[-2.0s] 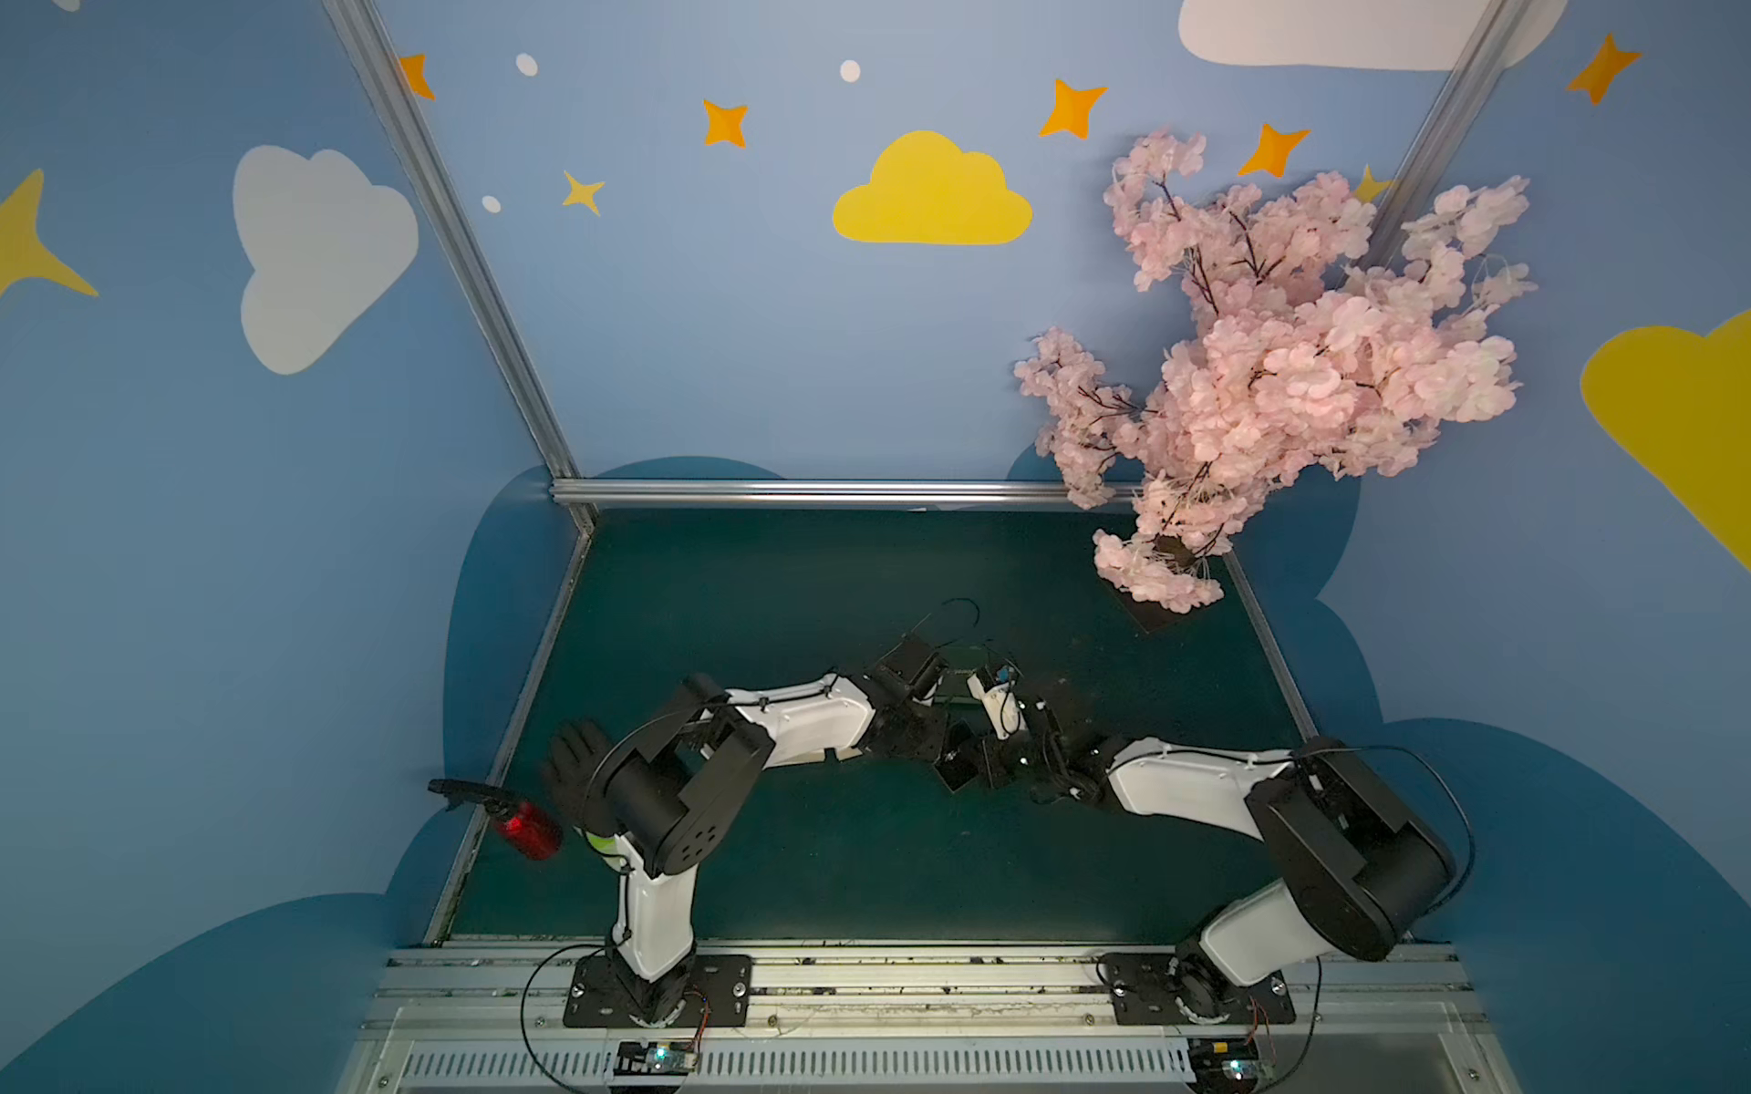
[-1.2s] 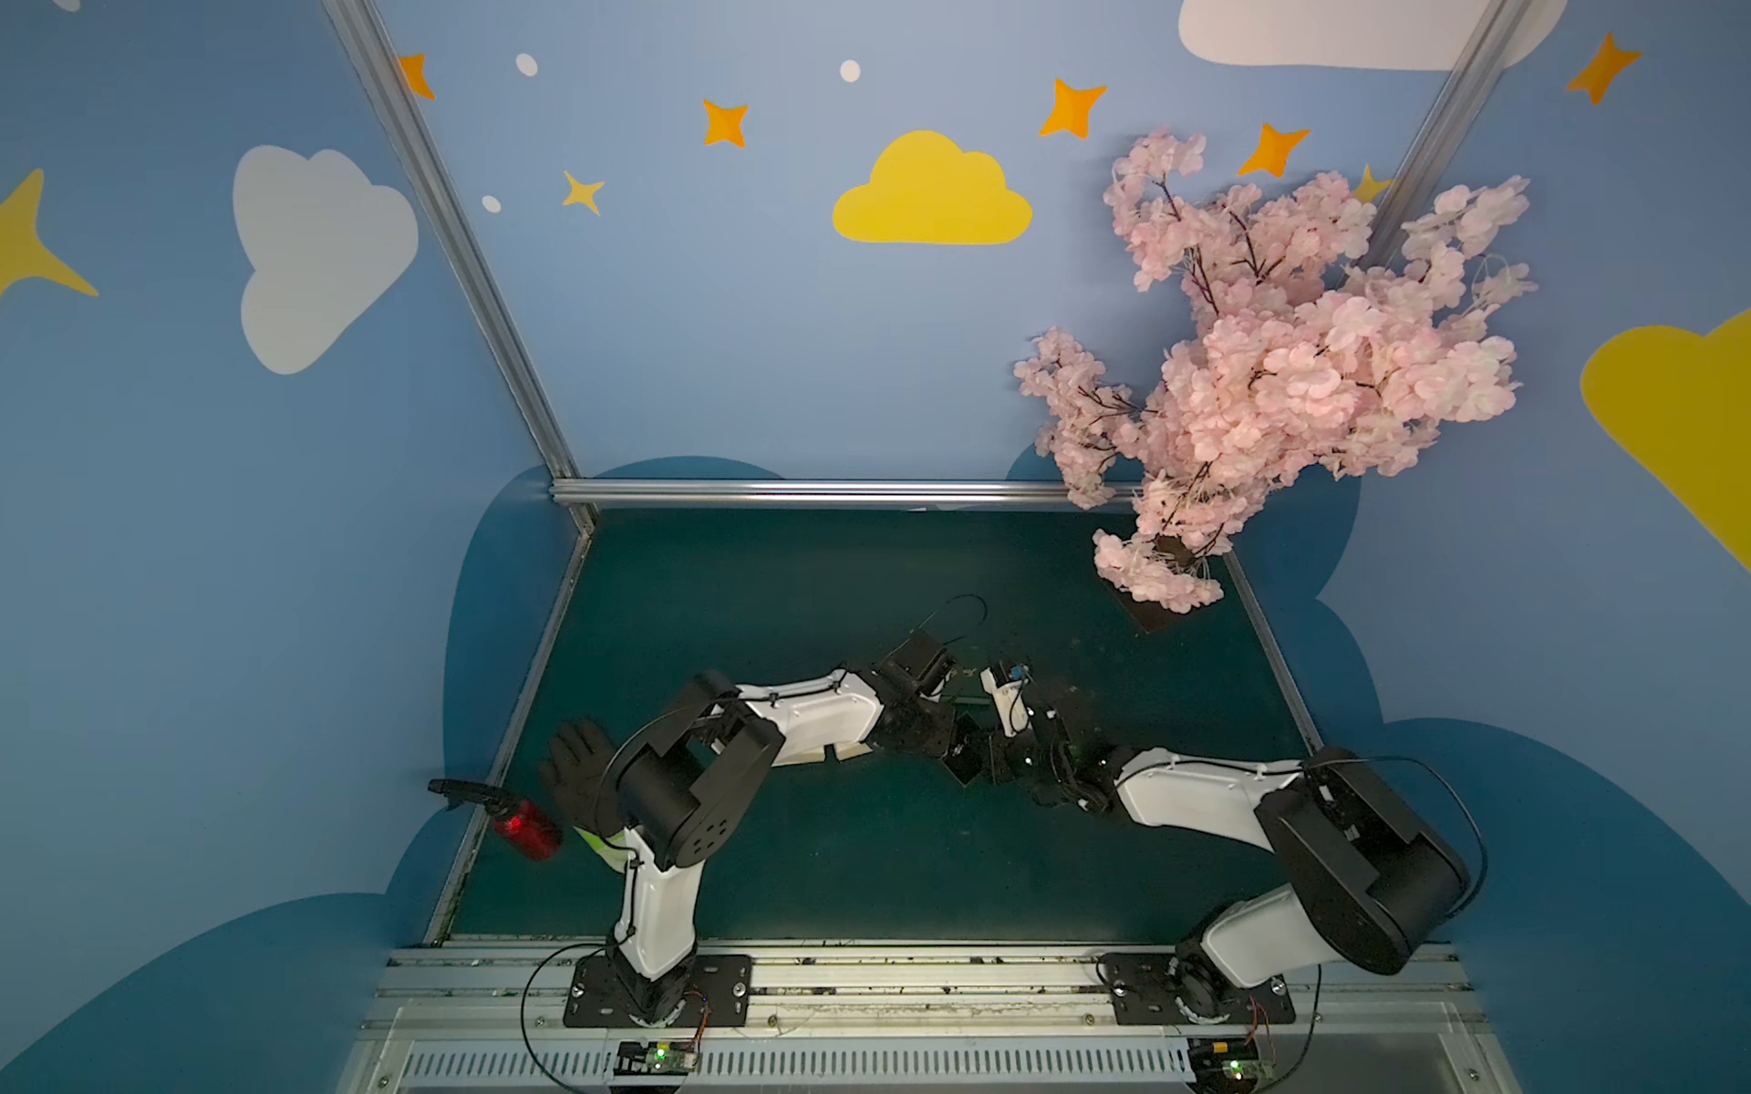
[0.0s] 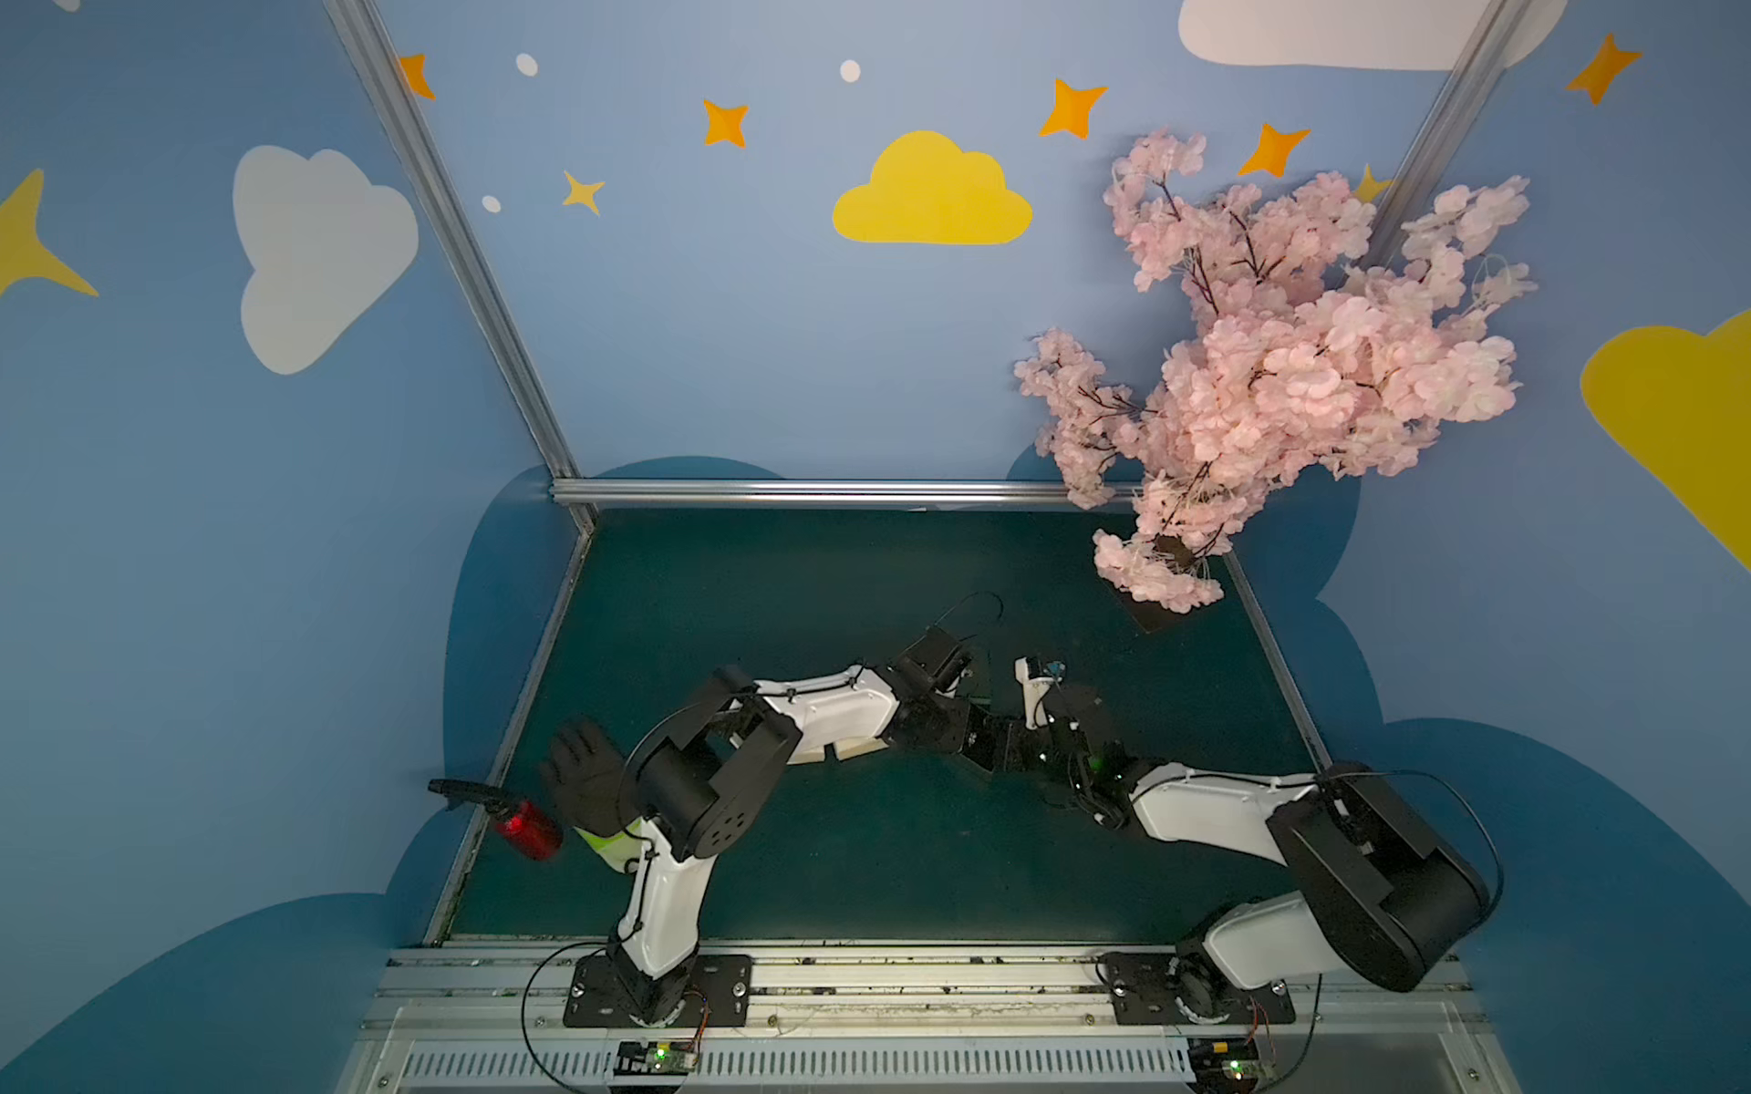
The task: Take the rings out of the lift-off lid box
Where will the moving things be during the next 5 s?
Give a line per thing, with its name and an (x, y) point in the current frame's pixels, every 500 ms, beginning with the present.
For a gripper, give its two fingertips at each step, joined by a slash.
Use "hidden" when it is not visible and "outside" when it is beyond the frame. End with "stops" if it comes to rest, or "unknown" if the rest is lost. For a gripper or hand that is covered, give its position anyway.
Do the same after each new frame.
green box base with black lining: (982, 738) (987, 738) (989, 738) (990, 738) (990, 738) (990, 738) (988, 742) (981, 754) (969, 766) (955, 766) (952, 763)
small silver ring: (988, 736) (1003, 737) (1019, 738) (1037, 747) (1054, 764) (1056, 769) (1056, 769) (1056, 769) hidden hidden (1056, 769)
left gripper: (955, 752)/(977, 708) (957, 752)/(979, 707) (959, 752)/(981, 706) (960, 752)/(982, 706) (960, 752)/(982, 706) (960, 752)/(982, 706) (958, 755)/(980, 709) (952, 767)/(971, 720) (940, 777)/(955, 730) (922, 777)/(936, 730) (916, 771)/(928, 728)
right gripper: (996, 747)/(996, 730) (1009, 745)/(1009, 729) (1021, 743)/(1021, 728) (1036, 748)/(1037, 735) (1051, 764)/(1053, 750) (1051, 767)/(1056, 744) (1052, 769)/(1061, 729) (1041, 762)/(1053, 720) (1012, 754)/(1023, 720) (982, 758)/(988, 728) (960, 758)/(963, 736)

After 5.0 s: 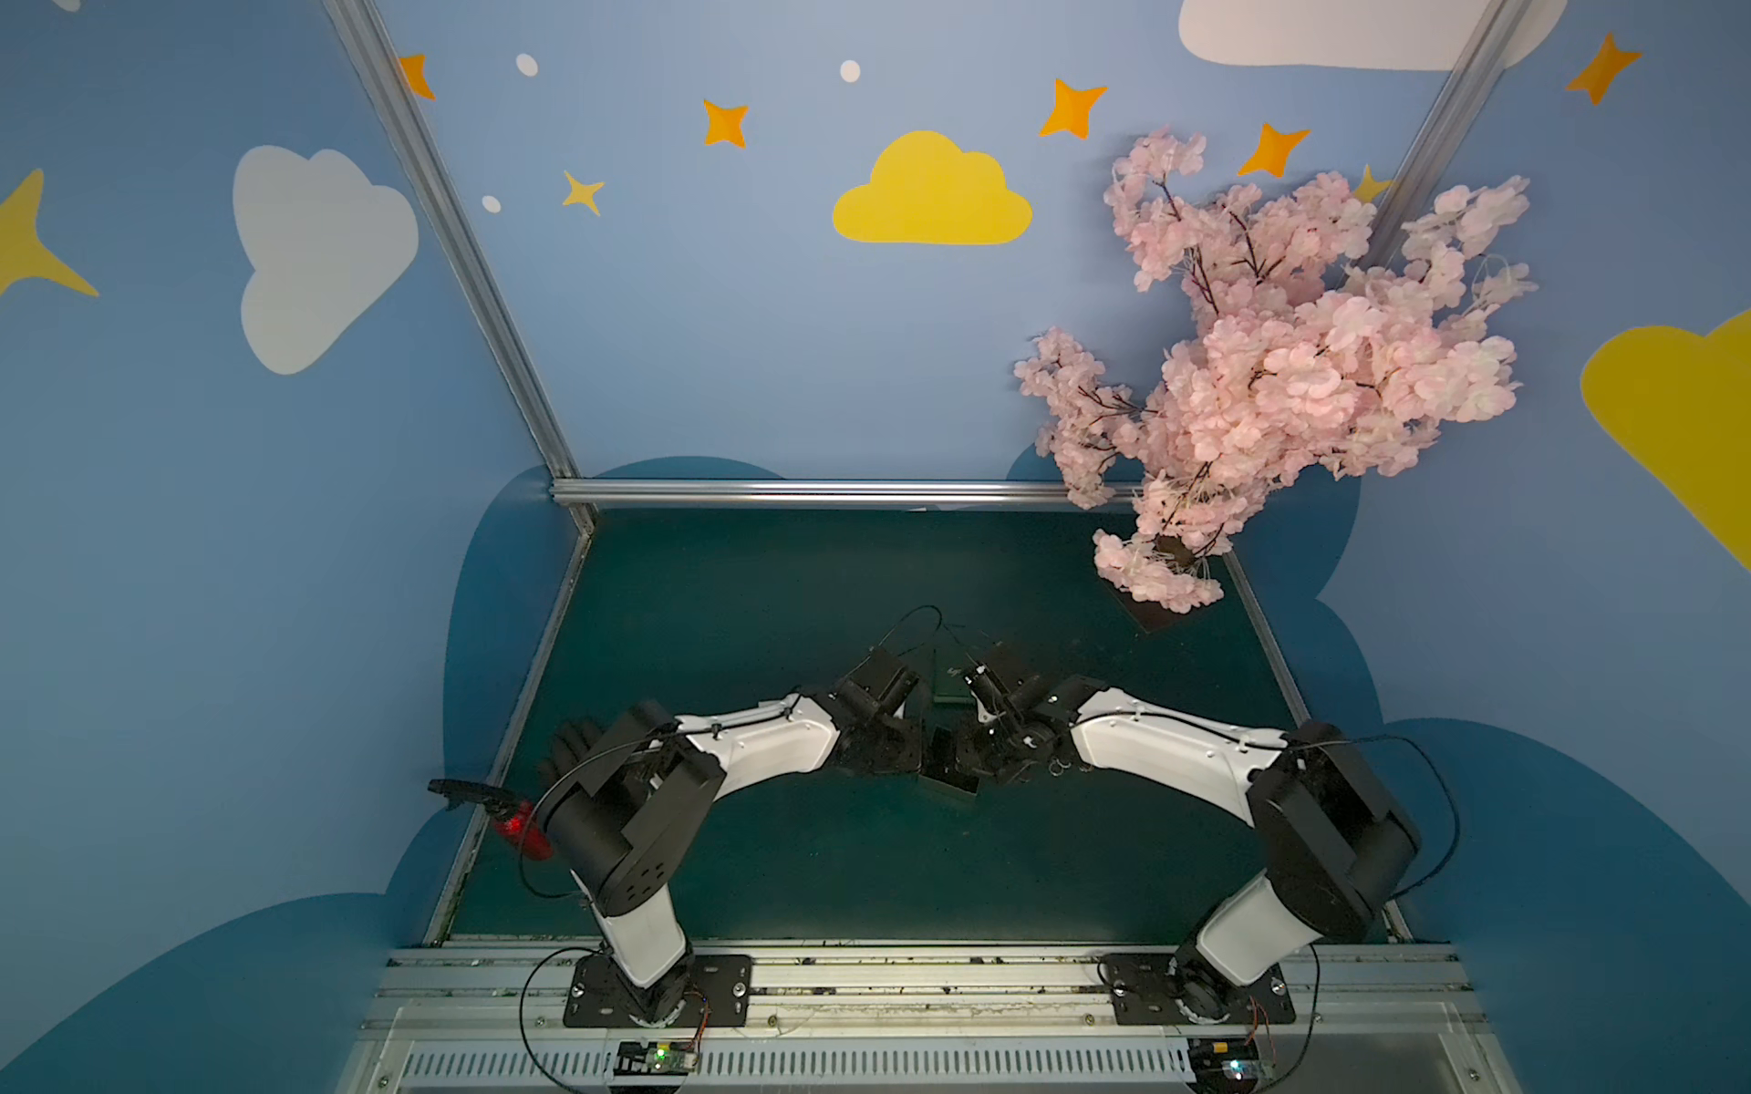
left gripper: (916, 771)/(928, 728) (916, 771)/(928, 728) (916, 769)/(926, 726) (919, 765)/(926, 720) (922, 760)/(928, 714) (922, 760)/(930, 717) (924, 766)/(932, 722) (923, 769)/(931, 721) (913, 771)/(918, 717) (895, 771)/(899, 717) (885, 773)/(888, 719)
right gripper: (960, 758)/(963, 736) (947, 758)/(947, 736) (943, 756)/(943, 734) (945, 754)/(945, 731) (954, 753)/(953, 728) (974, 760)/(971, 728) (992, 737)/(997, 698) (1015, 731)/(1035, 699) (1005, 728)/(1073, 730) (956, 691)/(1036, 701) (933, 682)/(1013, 686)

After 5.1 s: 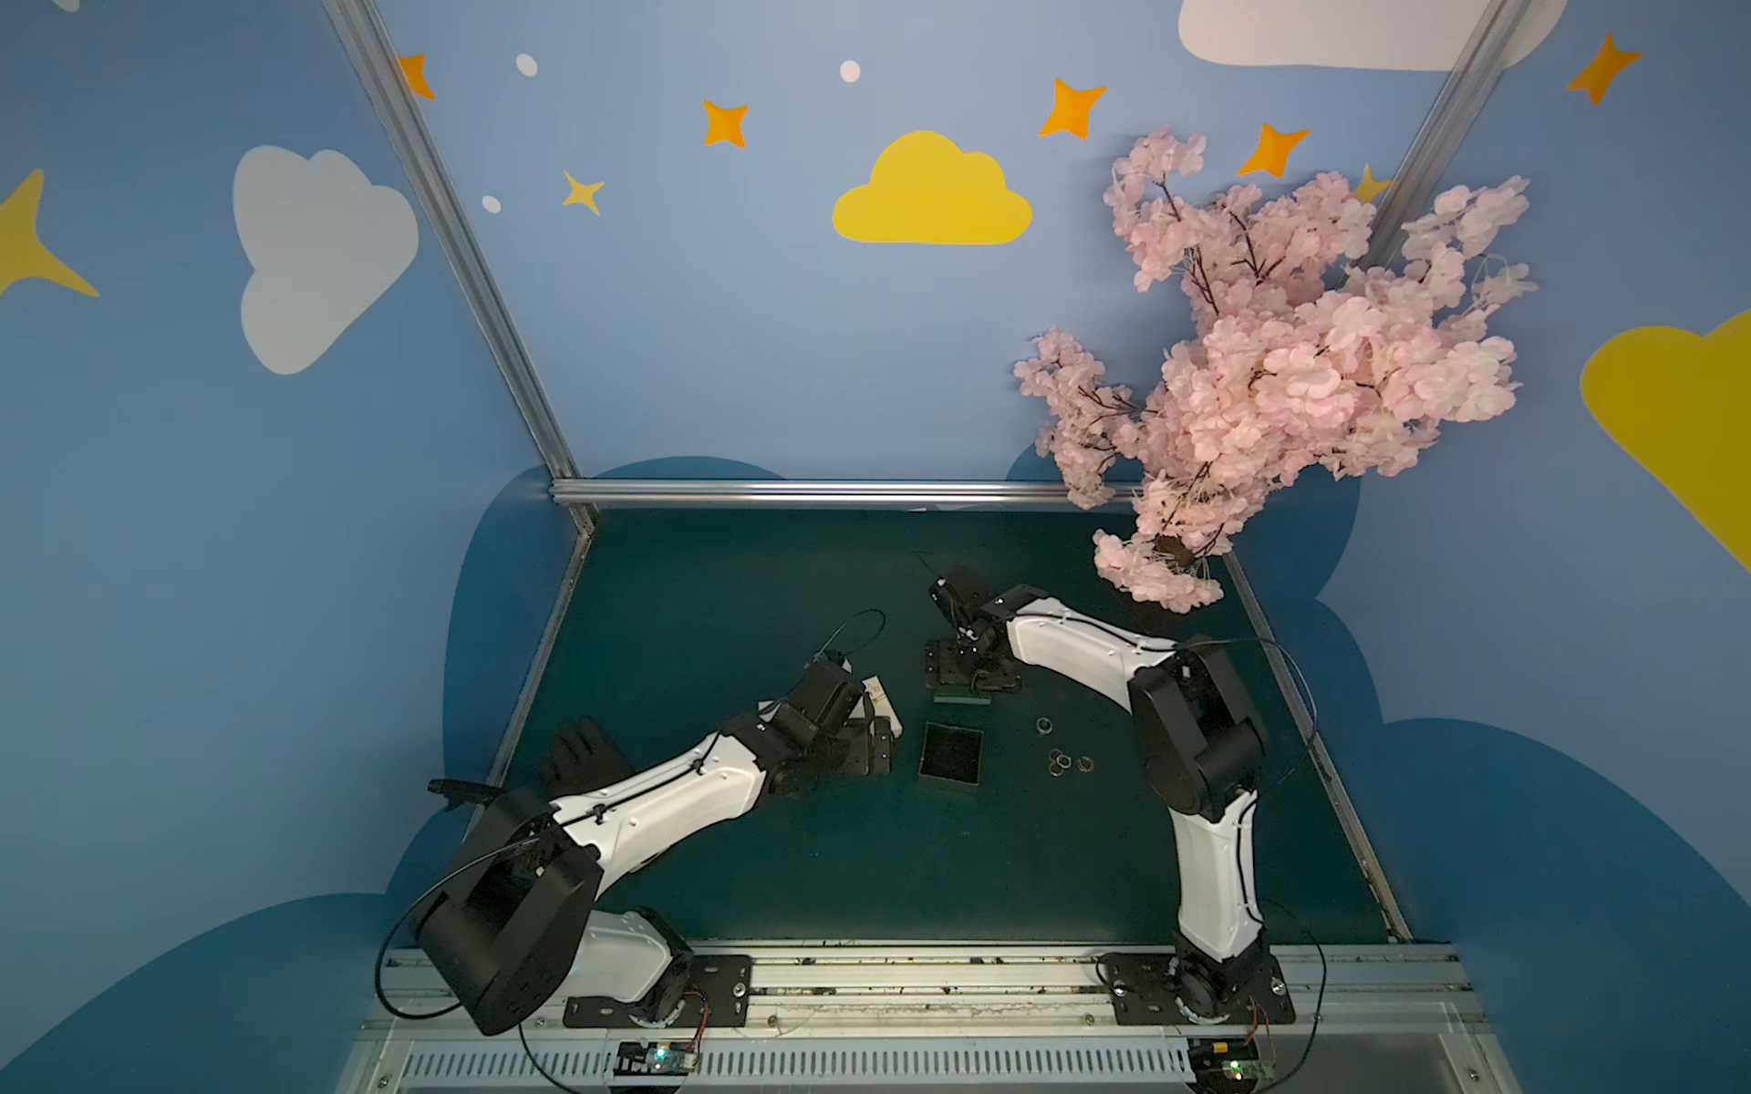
green box lid: (960, 676) (960, 673) (977, 680) (988, 706) (972, 728) (962, 735) (955, 741) (951, 748) stops
right gripper: (930, 681)/(1010, 684) (925, 681)/(999, 684) (941, 688)/(1014, 695) (954, 711)/(1022, 729) (941, 735)/(1007, 753) (930, 744)/(998, 760) (920, 752)/(991, 766) (915, 759)/(987, 770) (910, 761)/(985, 775) (908, 763)/(988, 778) (913, 765)/(999, 785)

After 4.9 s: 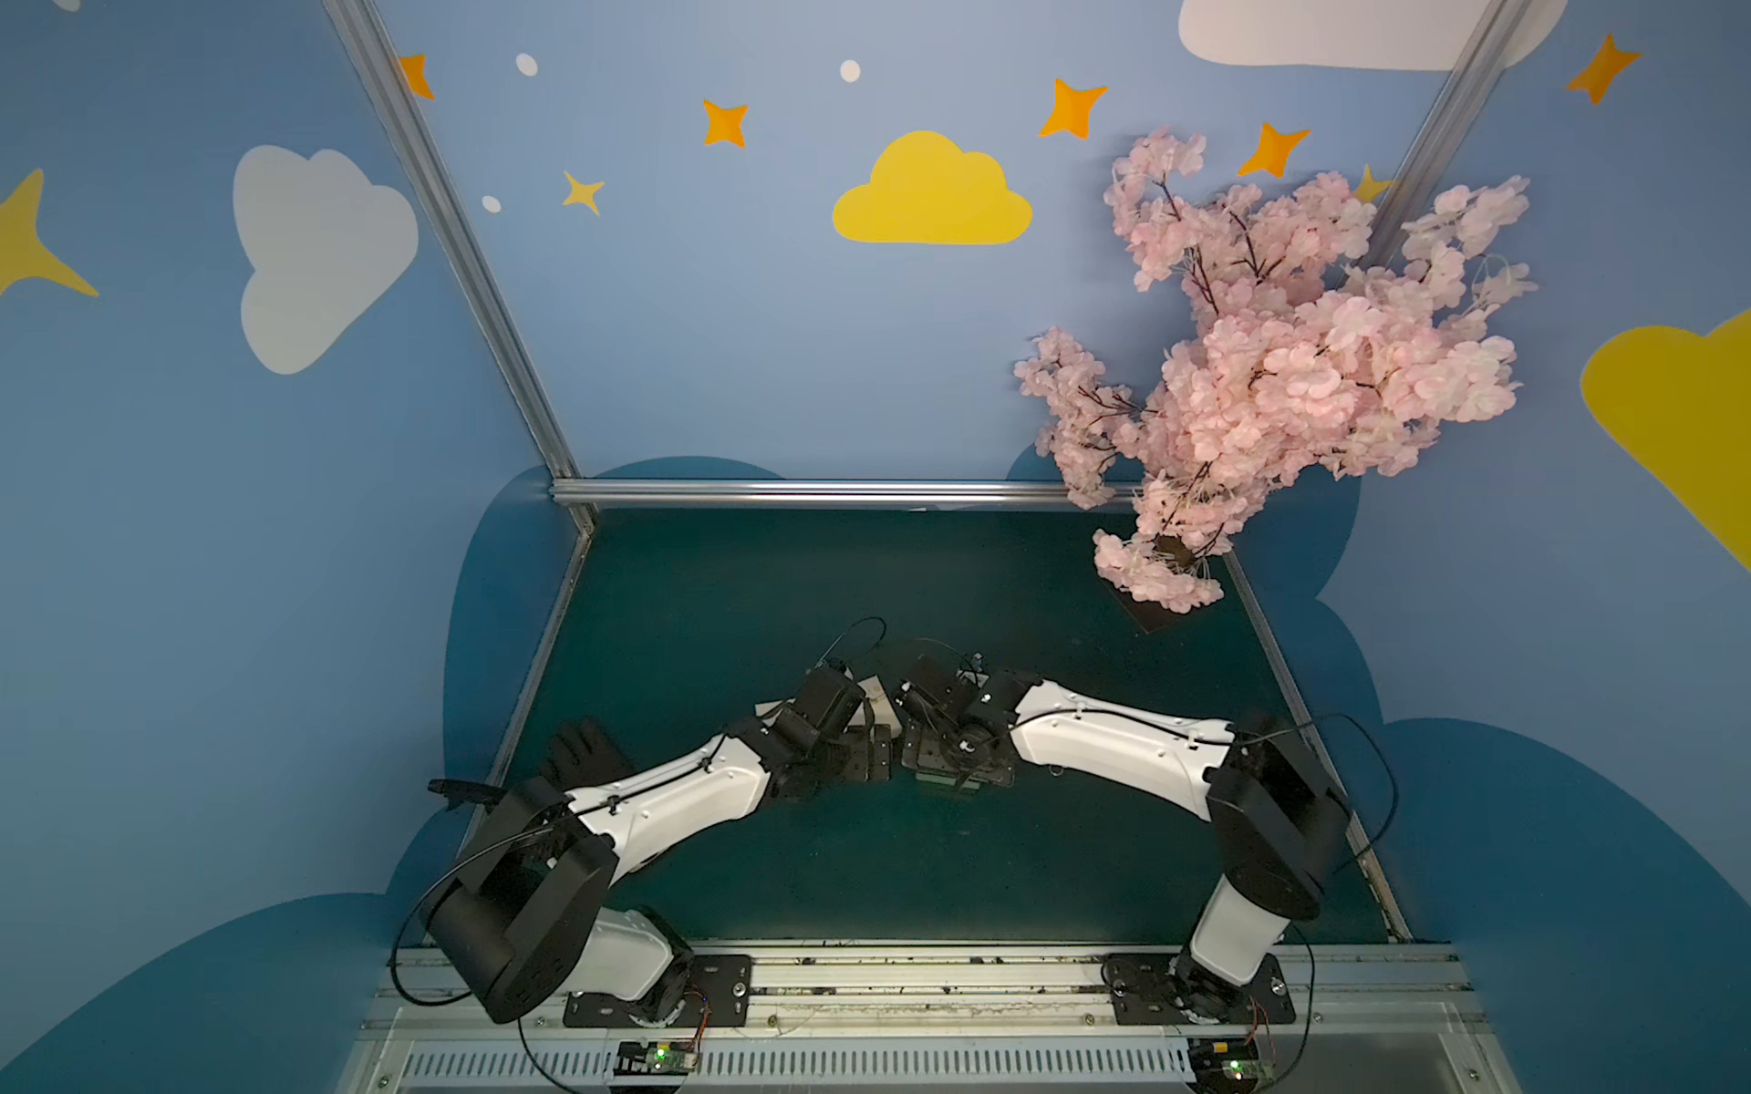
left gripper: (886, 782)/(886, 728) (881, 779)/(884, 722) (870, 769)/(870, 711) (750, 678)/(720, 657) (733, 692)/(708, 673) stops
right gripper: (908, 763)/(993, 779) (928, 769)/(1015, 799) (941, 760)/(1010, 788) (1054, 691)/(1073, 656) (1130, 717)/(1146, 690) (1113, 704)/(1129, 680) stops

